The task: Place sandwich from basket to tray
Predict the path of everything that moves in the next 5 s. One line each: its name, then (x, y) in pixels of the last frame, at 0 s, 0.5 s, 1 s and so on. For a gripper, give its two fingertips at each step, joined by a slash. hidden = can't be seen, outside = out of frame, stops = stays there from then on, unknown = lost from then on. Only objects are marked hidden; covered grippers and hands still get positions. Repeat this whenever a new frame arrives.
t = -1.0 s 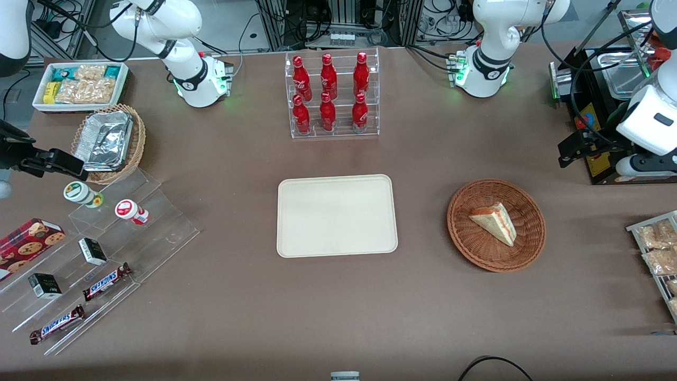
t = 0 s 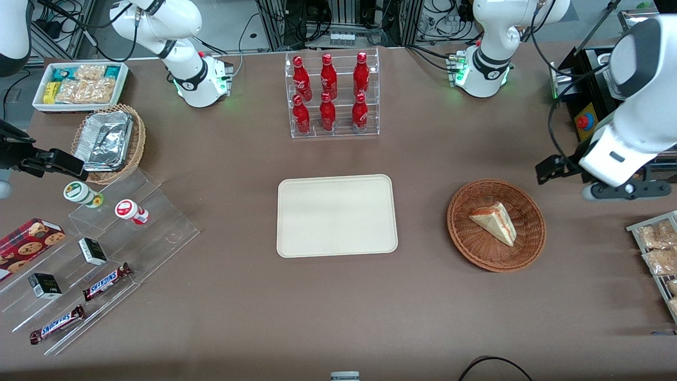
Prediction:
triangular sandwich: (495, 222) (495, 222) (495, 222) (495, 222) (495, 222) (495, 222) (495, 222) (497, 222) (501, 222) (472, 223) (429, 225)
gripper: (541, 180)/(581, 178) (519, 202)/(551, 189) (506, 216)/(525, 195) (499, 214)/(517, 193) (493, 220)/(510, 199) (491, 217)/(507, 196) (489, 221)/(504, 201) (488, 222)/(499, 207) (494, 219)/(498, 213) (501, 214)/(507, 208) (433, 209)/(438, 206)

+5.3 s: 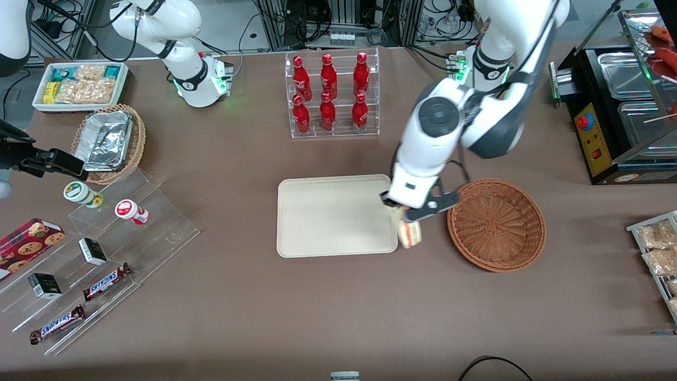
triangular sandwich: (407, 225) (376, 224) (345, 222) (337, 218) stops
gripper: (398, 206)/(403, 205) (355, 207)/(360, 206) (340, 209)/(345, 209) (335, 204)/(339, 204) (330, 206)/(345, 205) (319, 206)/(350, 204) (372, 210)/(406, 200) (456, 201)/(496, 192) (537, 172)/(580, 167) (563, 150)/(608, 149) (567, 154)/(613, 153)

